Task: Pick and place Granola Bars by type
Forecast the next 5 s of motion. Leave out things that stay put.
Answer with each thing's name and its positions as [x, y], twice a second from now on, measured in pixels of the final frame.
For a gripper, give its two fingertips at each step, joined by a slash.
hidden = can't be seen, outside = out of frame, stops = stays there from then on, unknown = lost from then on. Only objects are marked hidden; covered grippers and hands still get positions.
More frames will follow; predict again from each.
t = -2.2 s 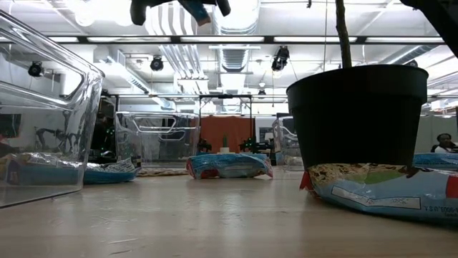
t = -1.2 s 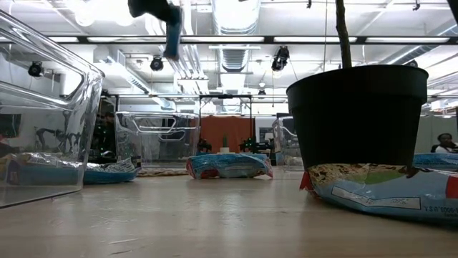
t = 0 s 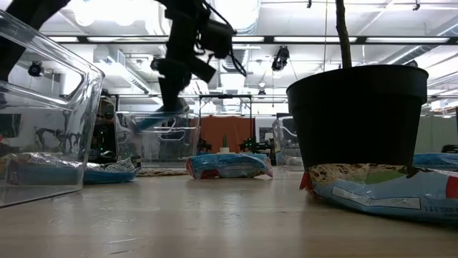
blue wrapped granola bar: [161, 117] [164, 134] [160, 150] [161, 158] stops
robot's left gripper: [165, 113]/[165, 113] [173, 131]/[173, 131] [163, 147]/[163, 147] [167, 146]/[166, 146] [174, 128]/[173, 128] [185, 91]/[188, 90] [193, 63]/[202, 61] [197, 59]/[207, 57] [217, 72]/[226, 69] [228, 103]/[235, 101] [237, 126]/[244, 125]
robot's right gripper: outside outside/[301, 5] outside outside outside outside outside outside outside/[317, 1] stops

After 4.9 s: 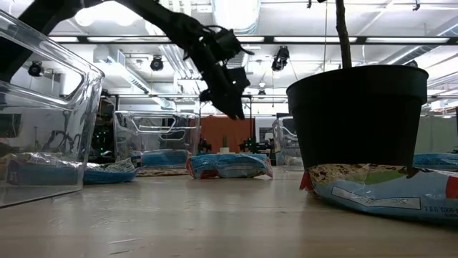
robot's left gripper: [236, 119]/[242, 119] [241, 144]/[247, 143] [245, 153]/[252, 152] [248, 158]/[254, 158] [247, 158]/[253, 158] [251, 142]/[258, 140] [248, 139]/[257, 136] [241, 156]/[249, 156] [241, 159]/[249, 158] [245, 158]/[247, 158] [245, 156]/[245, 156]

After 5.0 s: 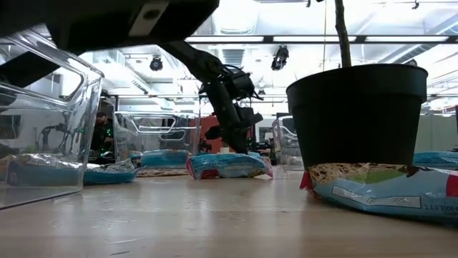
robot's left gripper: [245, 156]/[245, 156] [245, 123]/[245, 123] [241, 99]/[241, 99] [228, 106]/[228, 106] [224, 126]/[230, 123] [226, 145]/[235, 141] [232, 149]/[241, 144] [231, 142]/[240, 139] [243, 133]/[251, 129] [241, 148]/[249, 146] [244, 144]/[251, 143]

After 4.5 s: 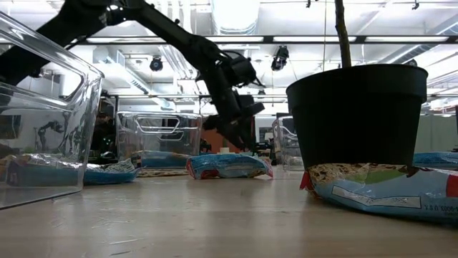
light blue and red granola bar: [250, 160] [250, 160] [250, 160] [250, 160] [250, 160] [250, 160] [250, 160] [250, 159] [250, 151] [249, 119] [249, 81]
robot's left gripper: [241, 148]/[249, 146] [244, 144]/[251, 143] [237, 146]/[248, 143] [230, 148]/[242, 146] [230, 153]/[242, 152] [230, 160]/[242, 158] [235, 160]/[242, 158] [237, 159]/[237, 159] [237, 152]/[237, 152] [240, 121]/[240, 121] [239, 78]/[239, 78]

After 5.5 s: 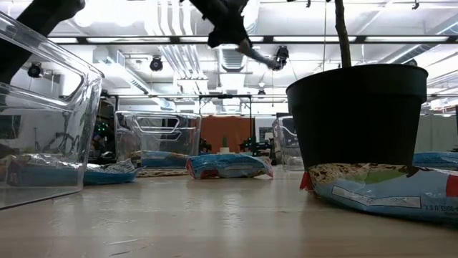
light blue and red granola bar: [259, 56] [258, 161] stops
robot's left gripper: [251, 46]/[251, 46] [258, 35]/[258, 35] [259, 35]/[259, 35] [263, 41]/[263, 41] [260, 40]/[260, 40] [244, 8]/[244, 8] [216, 7]/[216, 7] [210, 18]/[210, 16] [210, 20]/[211, 11] [209, 22]/[208, 11] [205, 15]/[203, 4]
robot's right gripper: outside/[287, 0] outside/[290, 4] outside/[290, 5] [283, 0]/[291, 10] [268, 37]/[276, 44] [255, 60]/[262, 67] [245, 82]/[253, 88] [243, 104]/[251, 109] [238, 115]/[246, 119] [237, 123]/[246, 127] [235, 138]/[245, 142]

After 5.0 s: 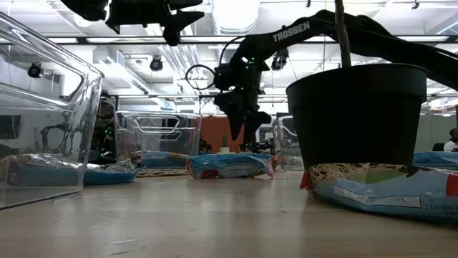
light blue and red granola bar: [258, 161] [258, 161] [258, 161] [255, 157] [250, 118] [266, 83] [290, 55] [315, 51] hidden hidden hidden
robot's right gripper: [235, 138]/[245, 142] [241, 151]/[251, 153] [245, 158]/[255, 160] [251, 159]/[252, 160] [245, 120]/[245, 120] [266, 66]/[266, 66] [282, 55]/[282, 55] [323, 54]/[323, 54] [341, 95]/[341, 95] [351, 129]/[351, 129] [353, 145]/[353, 145]

